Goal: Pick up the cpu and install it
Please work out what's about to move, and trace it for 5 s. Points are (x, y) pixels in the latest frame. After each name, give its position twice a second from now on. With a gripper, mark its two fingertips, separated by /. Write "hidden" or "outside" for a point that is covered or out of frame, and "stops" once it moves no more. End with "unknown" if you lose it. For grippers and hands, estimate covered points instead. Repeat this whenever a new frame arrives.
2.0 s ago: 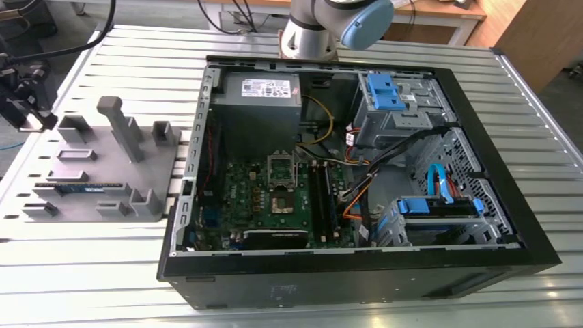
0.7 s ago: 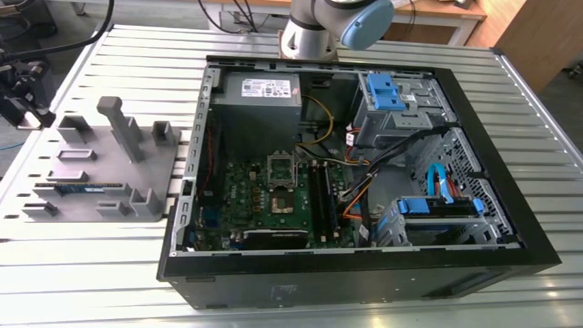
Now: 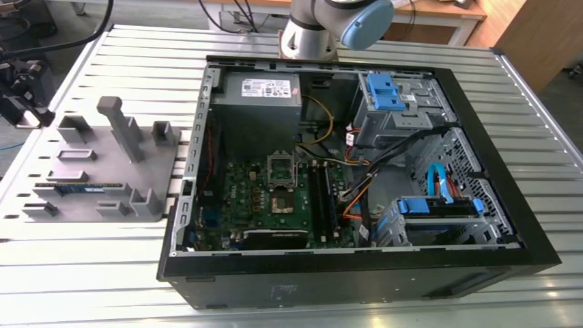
silver square CPU: (30, 120) (29, 119) (28, 118) (27, 117) (27, 117) (26, 116) (25, 115) (24, 114) stops
gripper: (52, 133)/(26, 133) (51, 132)/(25, 132) (50, 131)/(24, 131) (50, 131)/(24, 131) (49, 130)/(23, 130) (48, 129)/(22, 129) (48, 128)/(21, 128) (47, 127)/(20, 127) stops

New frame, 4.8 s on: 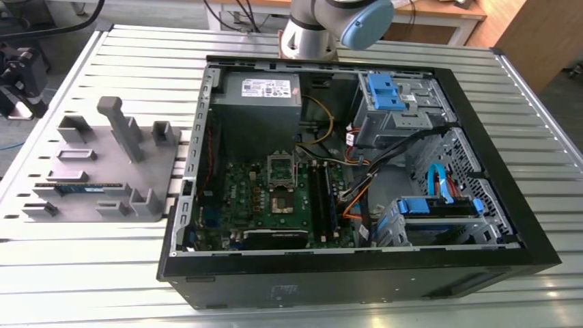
silver square CPU: (21, 111) (20, 110) (20, 110) (18, 108) (16, 105) (14, 103) (13, 101) (12, 99) (10, 97) stops
gripper: (44, 124)/(18, 124) (44, 123)/(17, 123) (43, 123)/(16, 123) (42, 122)/(16, 122) (38, 117)/(11, 116) (38, 116)/(10, 116) (36, 114)/(9, 114) (35, 113)/(8, 113) (34, 111)/(6, 111) stops

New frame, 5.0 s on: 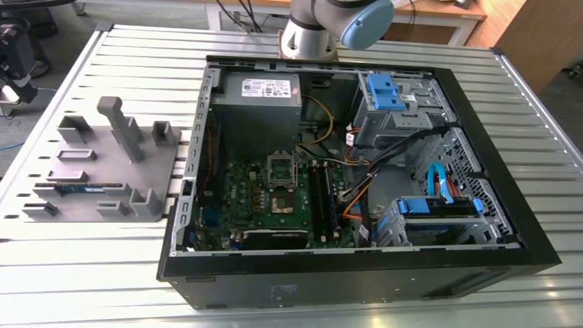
silver square CPU: (8, 95) (7, 94) (6, 92) (5, 91) (5, 90) (4, 89) (3, 88) (2, 87) stops
gripper: (32, 109)/(4, 109) (31, 108)/(3, 108) (30, 107)/(2, 107) (29, 106)/(1, 106) (29, 105)/(0, 105) (28, 104)/outside (27, 103)/outside (27, 103)/outside (26, 101)/outside stops

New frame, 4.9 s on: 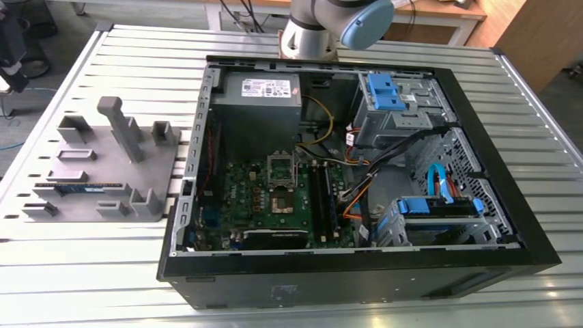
silver square CPU: (0, 85) (0, 84) (0, 83) (0, 82) hidden hidden hidden hidden hidden (0, 74) (5, 73)
gripper: (23, 99)/outside (22, 97)/outside (21, 96)/outside (20, 95)/outside (19, 94)/outside (18, 92)/outside (16, 90)/outside (15, 88)/outside (14, 88)/outside (18, 88)/outside (26, 88)/outside

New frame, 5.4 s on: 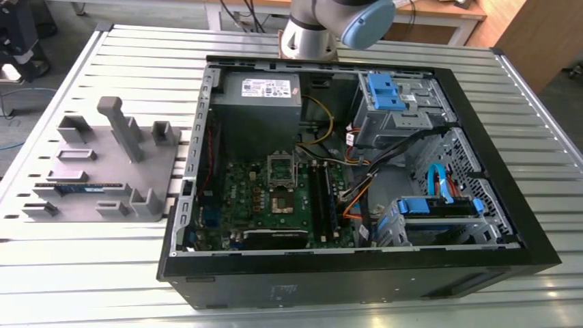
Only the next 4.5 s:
silver square CPU: (11, 73) (22, 74) (33, 74) (44, 75) (56, 75) (69, 75) (81, 76) (93, 77) (108, 77) (121, 77)
gripper: (33, 88)/(3, 88) (43, 88)/(13, 88) (53, 88)/(23, 88) (64, 88)/(35, 88) (76, 88)/(47, 88) (87, 88)/(58, 88) (99, 88)/(69, 88) (112, 88)/(82, 88) (125, 88)/(96, 88) (139, 89)/(110, 88)

